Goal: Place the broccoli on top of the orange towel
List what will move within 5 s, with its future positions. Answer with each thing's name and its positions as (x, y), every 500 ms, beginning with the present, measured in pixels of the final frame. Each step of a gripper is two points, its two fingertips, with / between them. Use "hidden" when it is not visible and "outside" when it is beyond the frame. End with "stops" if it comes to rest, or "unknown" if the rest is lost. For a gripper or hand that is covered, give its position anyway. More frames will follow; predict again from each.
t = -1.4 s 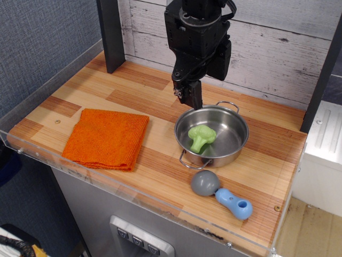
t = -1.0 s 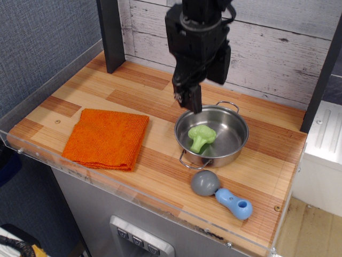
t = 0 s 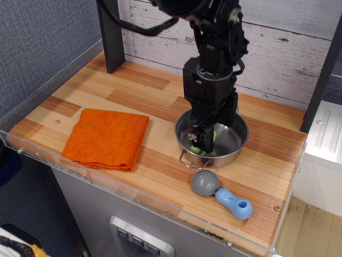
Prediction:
green toy broccoli: (201, 138) (201, 136) (201, 137) (202, 132) (197, 104) (140, 94) (88, 113) (89, 127) (96, 131) stops
black robot gripper: (207, 152)/(228, 126) (210, 154)/(225, 134) (213, 154)/(224, 142) (215, 149)/(226, 136) (211, 119)/(222, 106) (153, 109)/(163, 95) (98, 125)/(108, 109) (99, 141)/(108, 127) (109, 143)/(117, 130) (110, 150)/(121, 127) (108, 132)/(121, 102)

